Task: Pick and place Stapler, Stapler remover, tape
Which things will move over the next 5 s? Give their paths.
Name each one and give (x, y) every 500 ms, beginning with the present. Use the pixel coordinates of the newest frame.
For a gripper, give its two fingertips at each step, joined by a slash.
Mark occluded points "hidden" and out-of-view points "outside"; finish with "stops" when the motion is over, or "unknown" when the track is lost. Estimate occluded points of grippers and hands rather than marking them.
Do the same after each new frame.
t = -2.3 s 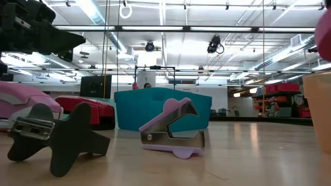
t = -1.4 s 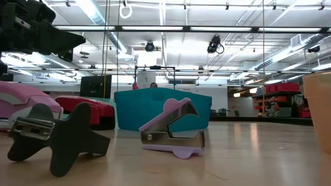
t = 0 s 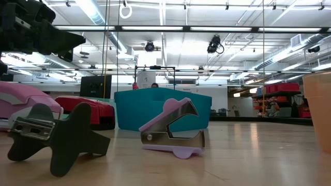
robot's right gripper: outside outside outside outside outside outside (322, 28)/(283, 42) (270, 37)/(249, 48) (216, 60)/(211, 64) (208, 71)/(205, 73) (206, 80)/(202, 80)

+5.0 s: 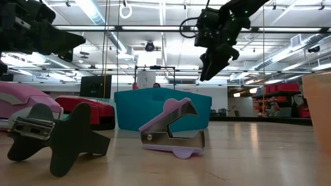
grey staple remover: hidden hidden hidden hidden hidden hidden hidden hidden (188, 84) (193, 70) (192, 58)
robot's right gripper: (206, 80)/(202, 80) (191, 92)/(189, 92) (195, 108)/(192, 107) (193, 112)/(190, 111) (194, 119)/(191, 118) (192, 118)/(190, 117) (191, 118)/(190, 117) (190, 111)/(190, 111) (190, 81)/(189, 82) (196, 71)/(195, 71) (199, 62)/(196, 63)

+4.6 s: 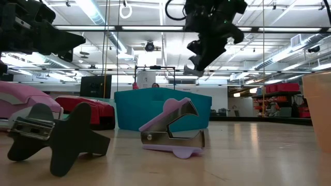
grey staple remover: (194, 68) (188, 61) (170, 71) hidden hidden hidden hidden hidden hidden hidden hidden
robot's right gripper: (200, 70)/(198, 71) (194, 60)/(191, 61) (175, 78)/(173, 78) (175, 79)/(169, 80) (169, 80)/(166, 80) (174, 84)/(173, 82) (177, 95)/(176, 92) (180, 109)/(180, 105) (180, 111)/(180, 109) (177, 117)/(177, 115) (176, 116)/(176, 114)

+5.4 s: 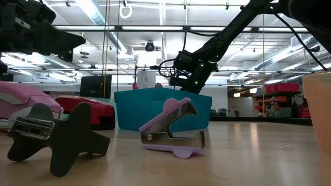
mint green staple remover: hidden hidden hidden (168, 85) (165, 85) (161, 82) (160, 78) (162, 77) (162, 80) hidden hidden
robot's right gripper: (176, 115)/(176, 114) (176, 115)/(176, 115) (176, 109)/(176, 109) (171, 87)/(171, 87) (169, 84)/(169, 84) (163, 80)/(163, 81) (167, 76)/(166, 77) (168, 79)/(166, 80) (169, 80)/(167, 81) (174, 86)/(169, 90) (167, 82)/(163, 86)

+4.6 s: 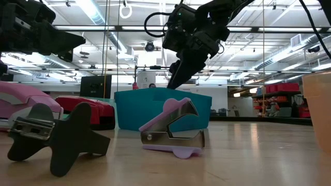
robot's right gripper: (174, 86)/(169, 90) (166, 81)/(162, 85) (160, 55)/(157, 59) (161, 48)/(160, 52) (172, 50)/(172, 54) (185, 52)/(185, 55) (188, 57)/(188, 59) (199, 64)/(198, 65) (198, 53)/(198, 56) (213, 51)/(211, 55) (250, 58)/(242, 63)

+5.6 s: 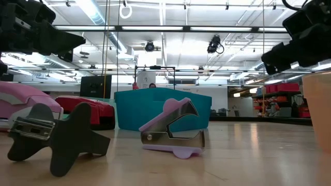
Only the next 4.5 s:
robot's left gripper: (84, 41)/(83, 40) (84, 41)/(83, 40) (84, 41)/(83, 40) (84, 41)/(83, 40) (84, 41)/(83, 40) (91, 48)/(90, 48) (88, 33)/(88, 32) (85, 14)/(84, 12) outside (114, 9)/outside
robot's right gripper: (274, 53)/(261, 60) (277, 52)/(264, 55) (254, 45)/(250, 48) (255, 36)/(251, 41) stops

